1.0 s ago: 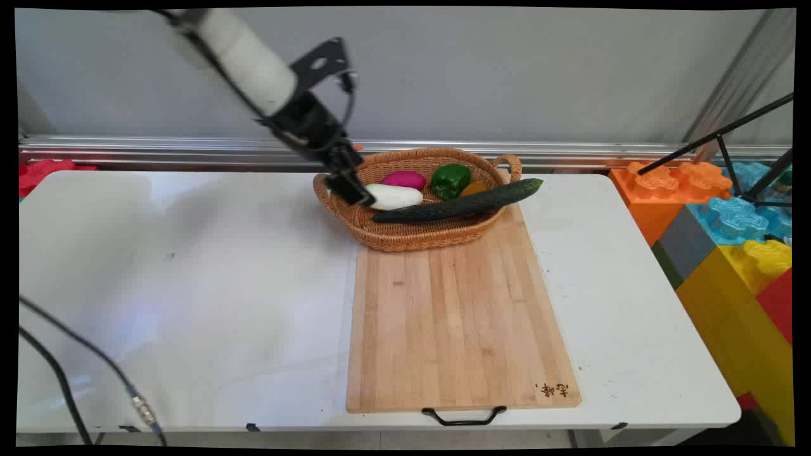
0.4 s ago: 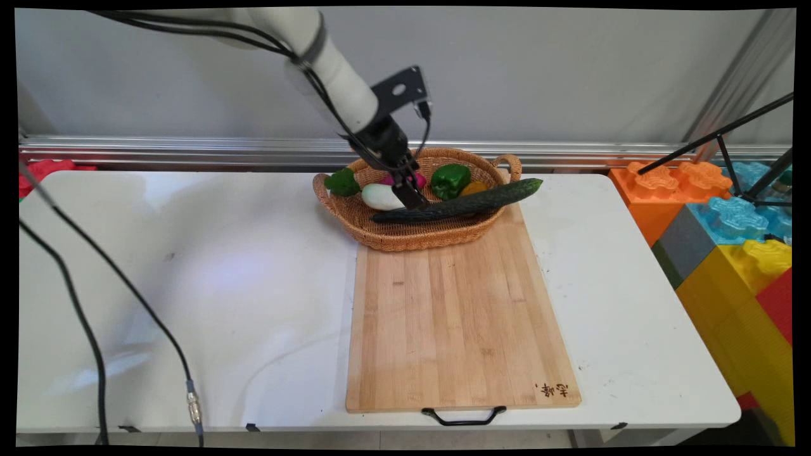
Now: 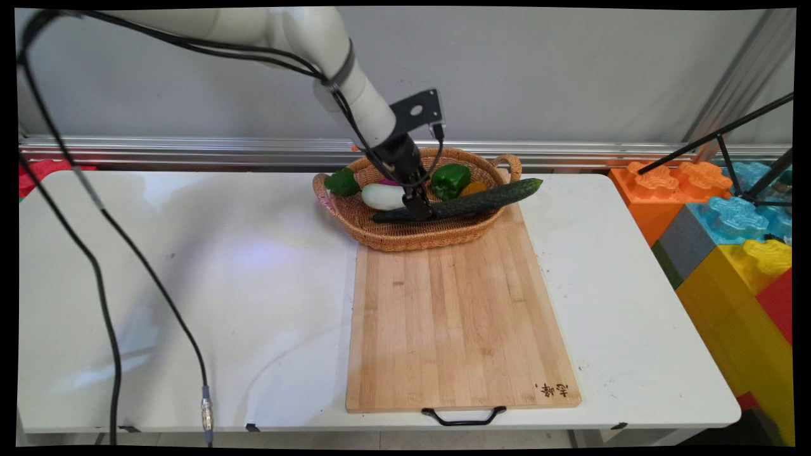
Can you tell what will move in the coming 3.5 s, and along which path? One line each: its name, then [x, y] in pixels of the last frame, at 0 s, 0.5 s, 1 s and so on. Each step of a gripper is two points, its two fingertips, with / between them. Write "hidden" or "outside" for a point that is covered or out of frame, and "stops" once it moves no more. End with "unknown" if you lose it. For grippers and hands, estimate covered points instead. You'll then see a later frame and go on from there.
long green cucumber: [466, 205] [466, 205] [466, 206] [473, 193] [485, 172] [484, 189] [477, 221] [469, 252]
black robot gripper: [422, 220]/[423, 204] [431, 228]/[430, 207] [434, 228]/[432, 210] [441, 213]/[437, 197] [448, 196]/[443, 180] [446, 214]/[441, 198] [441, 245]/[436, 228] [436, 277]/[431, 258]

